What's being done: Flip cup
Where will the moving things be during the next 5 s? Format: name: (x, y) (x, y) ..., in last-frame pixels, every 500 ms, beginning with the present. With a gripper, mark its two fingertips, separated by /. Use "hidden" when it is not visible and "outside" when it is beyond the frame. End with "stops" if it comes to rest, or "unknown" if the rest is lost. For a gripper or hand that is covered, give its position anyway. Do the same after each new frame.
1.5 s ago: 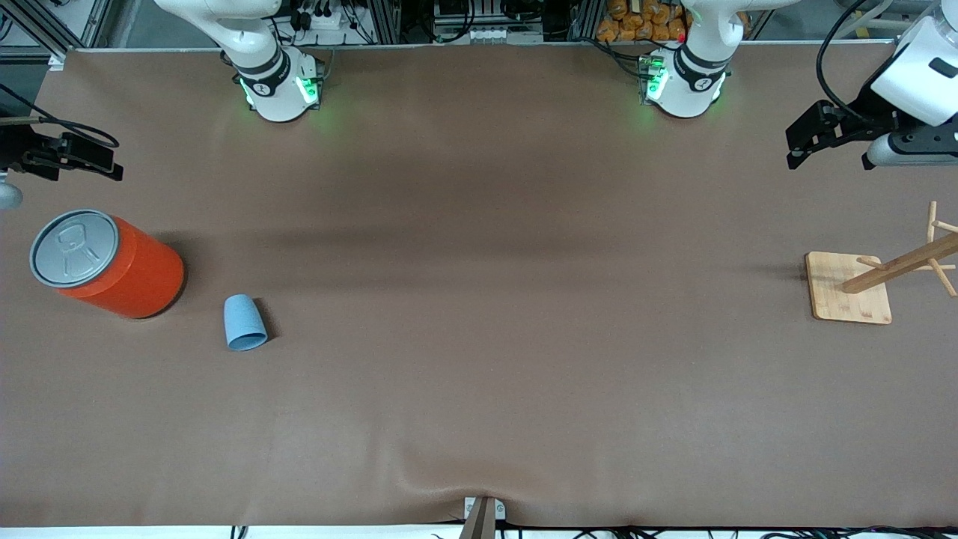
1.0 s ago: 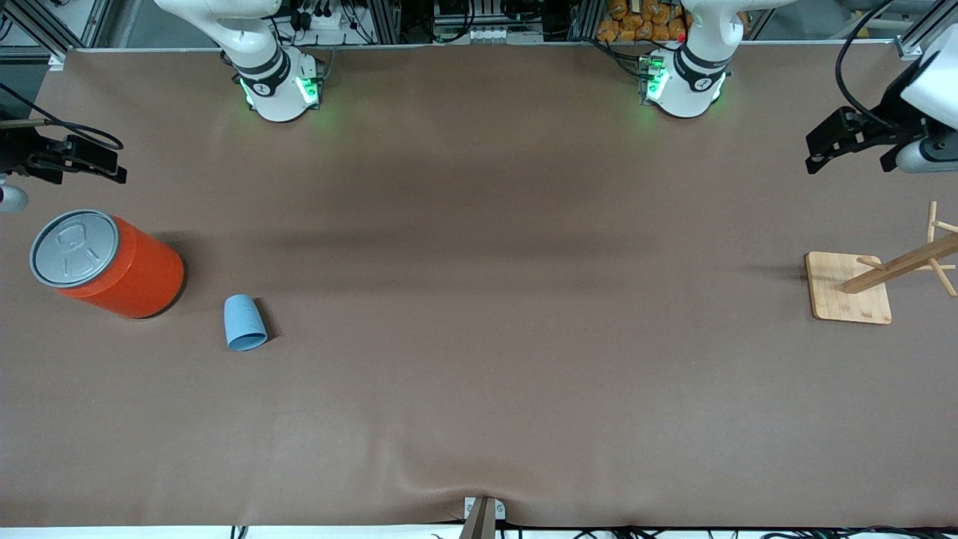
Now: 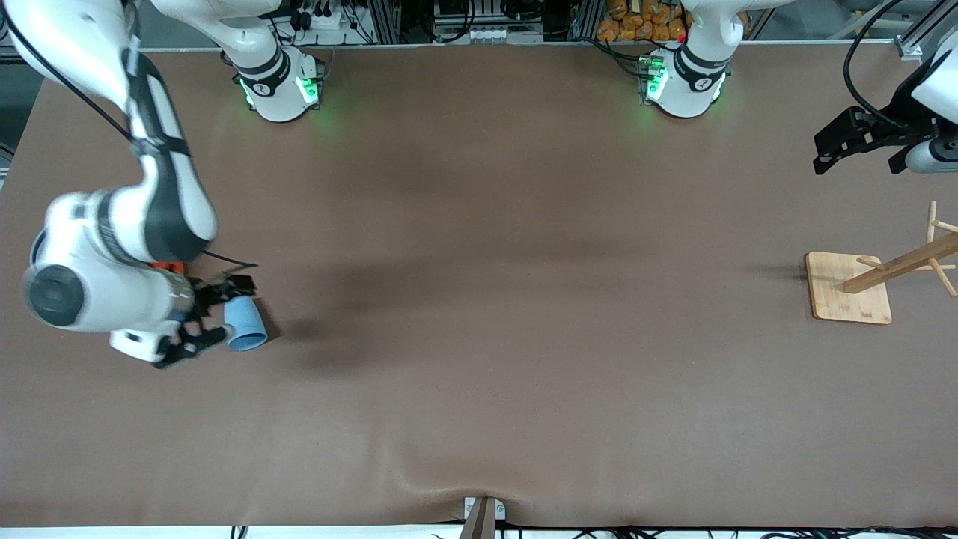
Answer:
light blue cup: (245, 322) (245, 324) (245, 325) (253, 326) (272, 323) (291, 321) (357, 314) (431, 279) hidden hidden (442, 274)
robot's left gripper: (819, 170)/(888, 168) (840, 170)/(909, 166) (838, 168)/(908, 164) (833, 167)/(903, 164) (823, 166)/(894, 164) (816, 165)/(886, 164) stops
robot's right gripper: (208, 310)/(251, 291) (224, 339)/(262, 316) (201, 330)/(234, 309) (213, 336)/(246, 313) (246, 328)/(276, 305) (253, 324)/(277, 304) (342, 321)/(357, 291) (418, 290)/(424, 257) (446, 268)/(446, 236) (432, 281)/(432, 245) (425, 290)/(427, 250)

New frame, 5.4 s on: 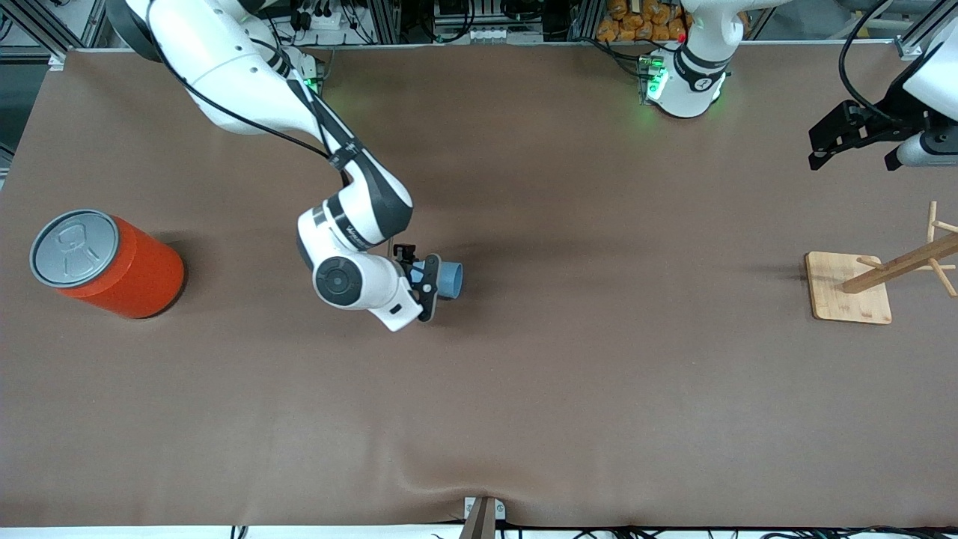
light blue cup: (437, 279) (434, 291) stops
robot's left gripper: (814, 165)/(884, 165) (808, 165)/(878, 165) (768, 186)/(831, 191) (693, 230)/(745, 241) (607, 244)/(653, 259) (548, 259)/(583, 268) (514, 280)/(540, 281) (478, 281)/(496, 278) (465, 282)/(482, 279) (459, 291)/(473, 290) (437, 291)/(453, 290)
robot's right gripper: (408, 301)/(414, 261) (358, 275)/(378, 231) (235, 273)/(270, 232) (133, 209)/(181, 179) (107, 171)/(165, 156) (85, 149)/(147, 138) (69, 143)/(133, 135) (55, 129)/(120, 128) (30, 124)/(94, 133) (33, 137)/(96, 146) (31, 138)/(93, 148)

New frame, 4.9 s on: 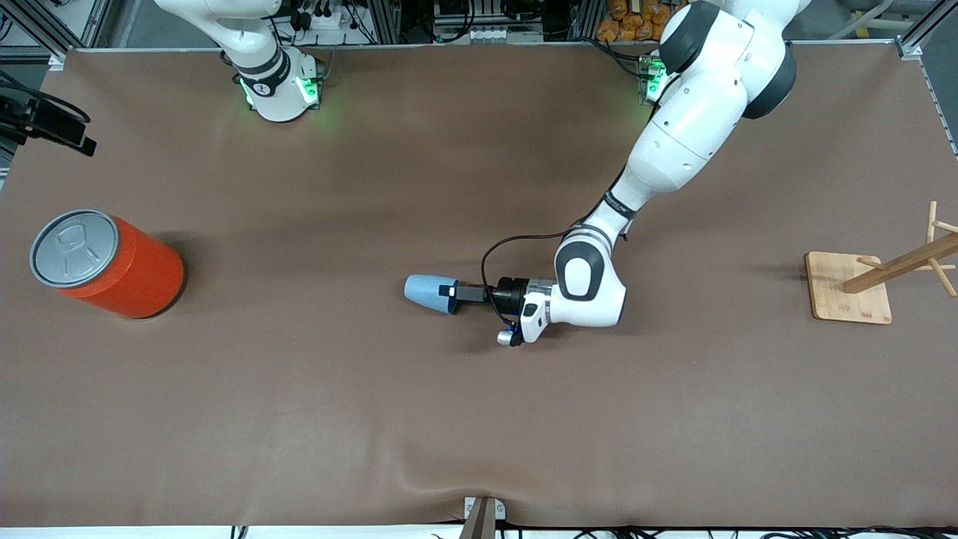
light blue cup: (433, 293) (433, 293) (433, 298) (447, 318) (505, 335) (594, 341) (683, 346) (707, 337) (707, 328) stops
robot's left gripper: (438, 291)/(454, 290) (428, 291)/(443, 291) (432, 294)/(433, 294) (441, 317)/(442, 317) (509, 357)/(509, 356) (612, 365)/(613, 364) (690, 347)/(692, 347) (698, 332)/(700, 332) (698, 324)/(705, 325) (706, 320)/(746, 322) (764, 297)/(821, 299)
robot's right gripper: (30, 138)/(93, 148) (30, 141)/(92, 151) (28, 160)/(88, 171) (22, 157)/(83, 166) (26, 157)/(89, 158) (21, 156)/(83, 161) stops

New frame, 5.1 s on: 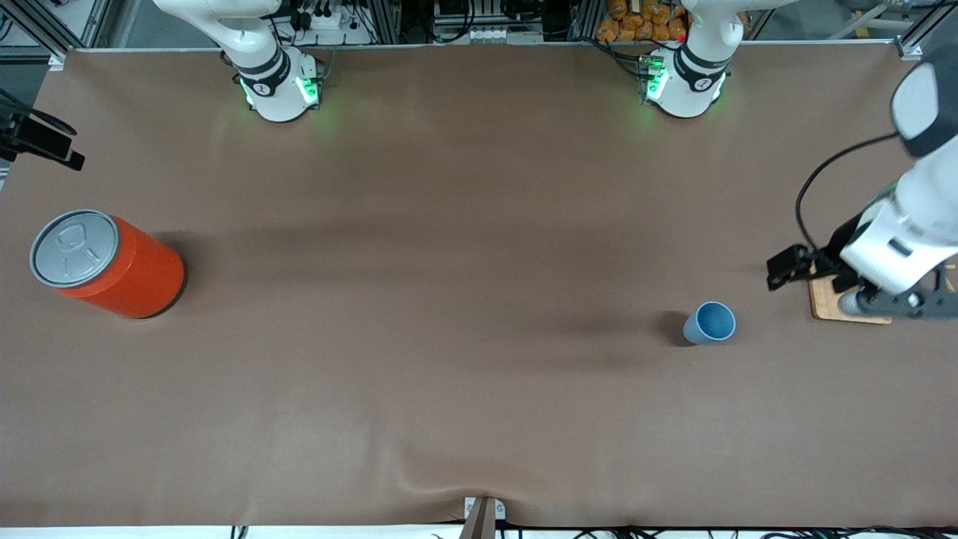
robot's left gripper: (772, 286)/(831, 288) (785, 211)/(851, 208) (795, 202)/(860, 197) (823, 200)/(888, 191) (834, 198)/(900, 189) stops

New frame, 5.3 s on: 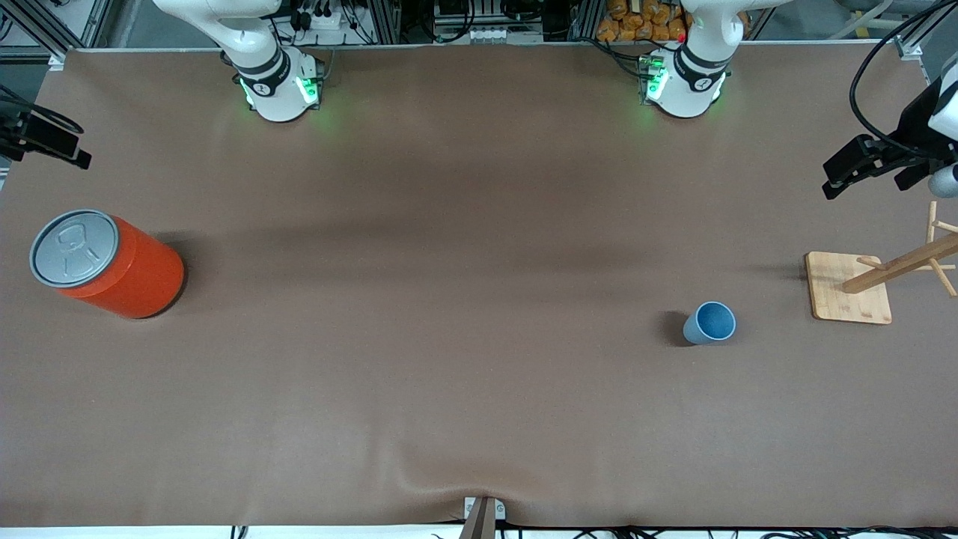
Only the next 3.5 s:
robot's left gripper: (829, 194)/(895, 185) (826, 194)/(892, 186) (826, 194)/(892, 185) (826, 194)/(893, 185) (826, 194)/(892, 185) (810, 185)/(876, 178) (794, 178)/(861, 173) (786, 201)/(849, 197)

